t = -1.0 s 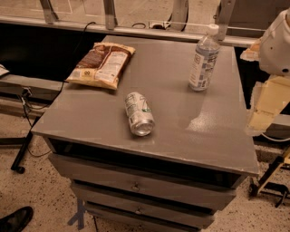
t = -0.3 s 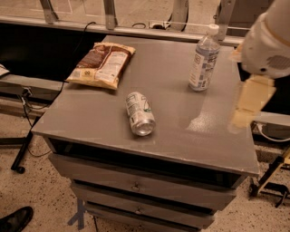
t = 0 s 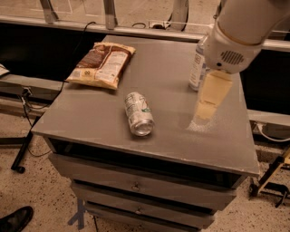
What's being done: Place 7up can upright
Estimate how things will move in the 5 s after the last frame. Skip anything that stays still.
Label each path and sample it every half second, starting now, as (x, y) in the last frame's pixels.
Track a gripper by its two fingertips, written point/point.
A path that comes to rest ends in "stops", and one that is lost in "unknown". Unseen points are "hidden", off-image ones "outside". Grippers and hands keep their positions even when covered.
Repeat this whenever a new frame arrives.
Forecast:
silver and green 7up can: (139, 114) (140, 114) (141, 113) (142, 113) (142, 113) (143, 113) (146, 111) (154, 95) (162, 75) (158, 66) (156, 67)
robot gripper with yellow fingers: (199, 122)/(205, 57) (166, 116)/(186, 64) (137, 114)/(174, 72) (117, 114)/(169, 85) (107, 115)/(164, 91) (114, 113)/(164, 94) (130, 111)/(158, 99) (140, 93)/(165, 82) (149, 69)/(169, 61) (145, 58)/(159, 50) (145, 57)/(156, 47)

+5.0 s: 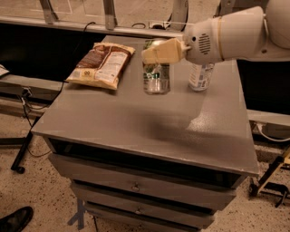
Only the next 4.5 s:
silver and green 7up can: (156, 67) (155, 66) (147, 69) (146, 77) (146, 83) (147, 89) (147, 95) (147, 98) (147, 101) (147, 101)
robot gripper with yellow fingers: (145, 57)/(156, 47) (143, 58)/(156, 45) (137, 63)/(150, 48) (136, 74)/(150, 56) (137, 82)/(150, 62) (137, 89)/(150, 68) (138, 95)/(150, 74) (141, 106)/(155, 73) (145, 116)/(160, 72) (161, 115)/(184, 63)

